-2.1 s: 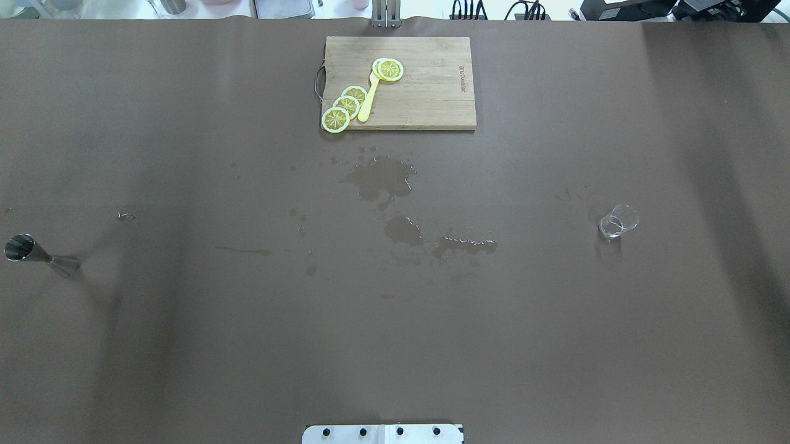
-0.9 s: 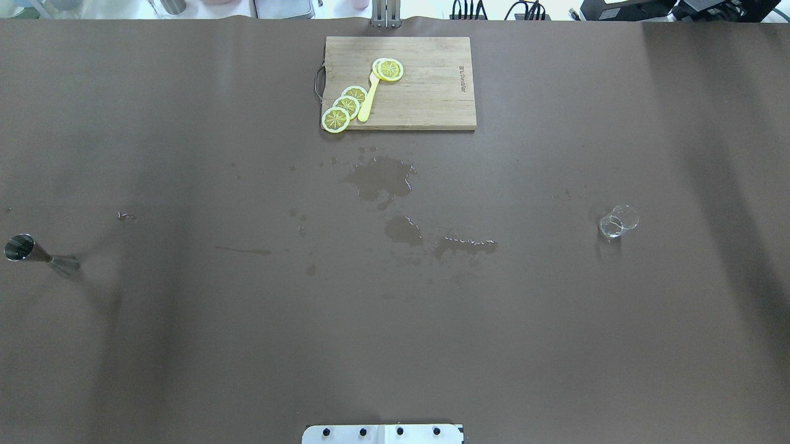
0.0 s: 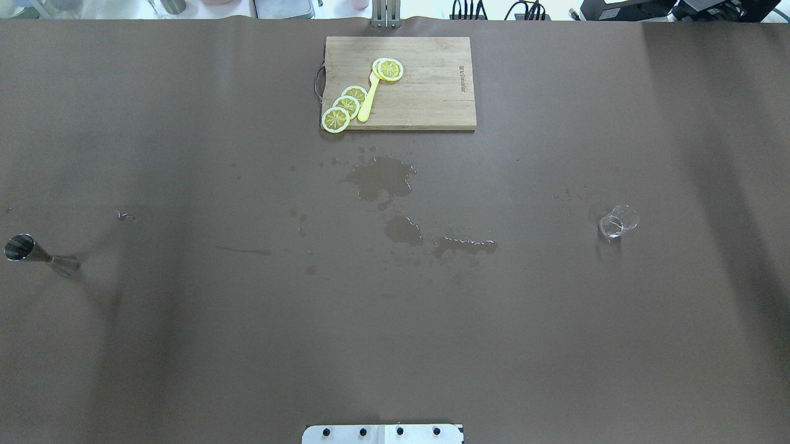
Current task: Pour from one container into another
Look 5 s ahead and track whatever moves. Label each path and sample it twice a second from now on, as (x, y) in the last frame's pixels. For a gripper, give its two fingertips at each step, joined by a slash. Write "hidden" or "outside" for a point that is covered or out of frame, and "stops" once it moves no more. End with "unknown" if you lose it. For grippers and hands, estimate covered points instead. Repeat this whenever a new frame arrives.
robot's right gripper: outside outside outside outside outside outside outside outside outside outside (764, 171)/outside

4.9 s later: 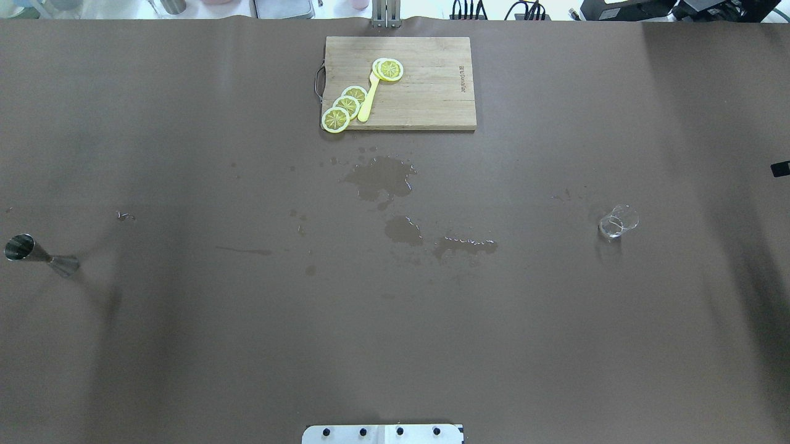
robot's right gripper: (773, 171)/outside (737, 188)/(754, 165) (714, 211)/(722, 178) (704, 214)/(705, 172) (681, 206)/(680, 164) (661, 218)/(658, 177) (646, 225)/(643, 184) (628, 234)/(624, 193) (621, 237)/(617, 197) (616, 242)/(611, 205) (616, 243)/(611, 211)

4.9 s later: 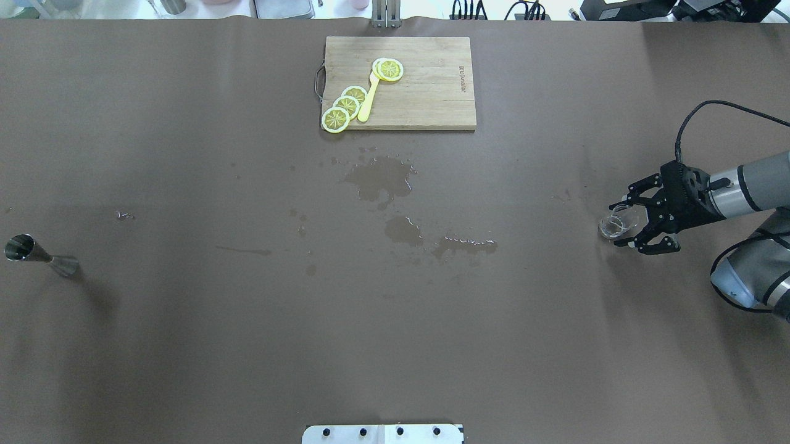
clear glass measuring cup: (618, 222) (620, 222) (623, 220) (636, 187) (649, 155) (656, 139) (658, 142) (660, 145) (658, 148) stops
robot's left gripper: outside outside outside outside outside outside outside/(10, 271) outside/(38, 283) (12, 273)/(57, 287) (19, 263)/(65, 274) (22, 252)/(66, 257)
robot's right gripper: (616, 244)/(611, 209) (615, 238)/(612, 215) (619, 231)/(617, 209) (640, 194)/(639, 172) (649, 158)/(648, 135) (647, 154)/(645, 130) (649, 156)/(646, 132) (652, 162)/(649, 138) (649, 166)/(646, 142) stops

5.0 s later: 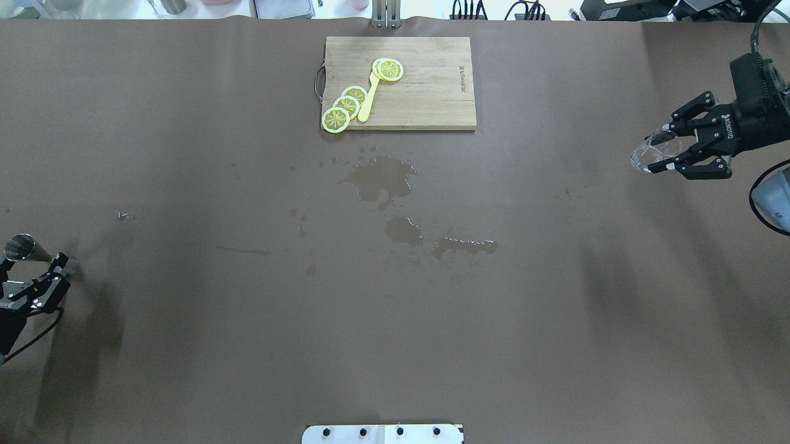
clear glass measuring cup: (657, 150) (656, 155) (653, 158) (651, 149) (648, 135) (644, 113) (645, 107) (626, 110) (580, 83) (524, 63) (478, 58)
steel jigger: (41, 255) (41, 255) (43, 253) (75, 238) (134, 207) (260, 139) (323, 120) (356, 112) (357, 112) (354, 118) (353, 127)
robot's left gripper: (22, 252)/(66, 257) (34, 246)/(69, 250) (56, 244)/(67, 245) (79, 229)/(90, 232) (177, 183)/(189, 186) (276, 127)/(287, 131) (336, 114)/(347, 119) (355, 110)/(366, 114) (353, 112)/(364, 116) (348, 117)/(359, 122) (349, 124)/(359, 129)
robot's right gripper: (648, 168)/(646, 144) (648, 171)/(646, 148) (646, 174)/(644, 150) (645, 170)/(642, 146) (635, 137)/(634, 114) (635, 127)/(634, 104) (634, 125)/(635, 101) (621, 133)/(622, 107) (578, 110)/(579, 84) (519, 81)/(520, 56) (480, 80)/(481, 54)

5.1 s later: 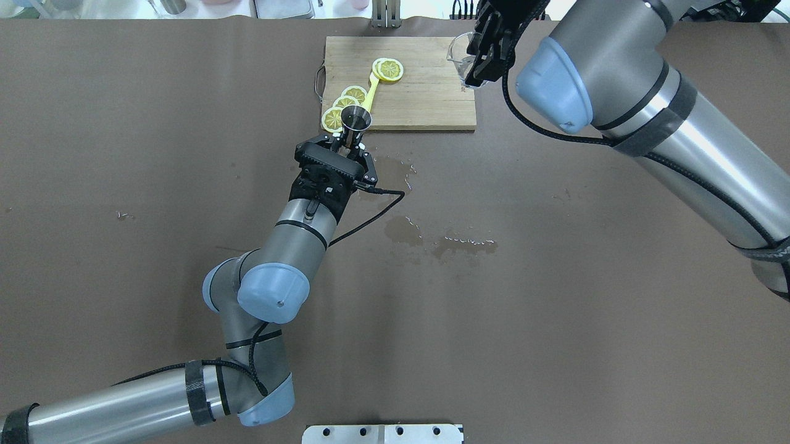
clear glass measuring cup: (468, 59) (436, 78) hidden hidden hidden hidden hidden hidden hidden hidden hidden
steel jigger: (354, 130) (352, 137) (352, 136) (348, 136) (341, 141) (340, 144) hidden hidden hidden (342, 144) (342, 144)
robot's left gripper: (350, 128)/(361, 133) (348, 136)/(358, 141) (349, 134)/(359, 138) (347, 134)/(358, 139) (340, 139)/(350, 143) stops
robot's right gripper: (470, 86)/(470, 59) (440, 102)/(440, 76) (411, 95)/(412, 70) (393, 100)/(394, 75) (393, 106)/(394, 82) (387, 120)/(389, 96) (385, 139)/(387, 114) (396, 146)/(398, 122) (394, 137)/(396, 113) (388, 126)/(390, 102) (386, 127)/(388, 103)

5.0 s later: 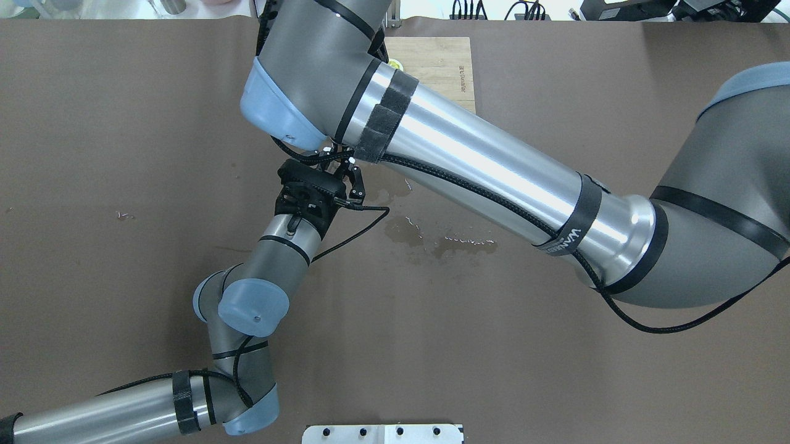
clear glass measuring cup: hidden hidden hidden (386, 115) (380, 119) (376, 120) (372, 125) (373, 118) stops
robot's right gripper: (386, 127)/(388, 103) (377, 139)/(378, 115) (385, 137)/(385, 113) (388, 132)/(388, 108) (384, 137)/(384, 114) (380, 136)/(379, 113) (377, 139)/(376, 116) (379, 133)/(376, 110) (383, 129)/(381, 106) stops

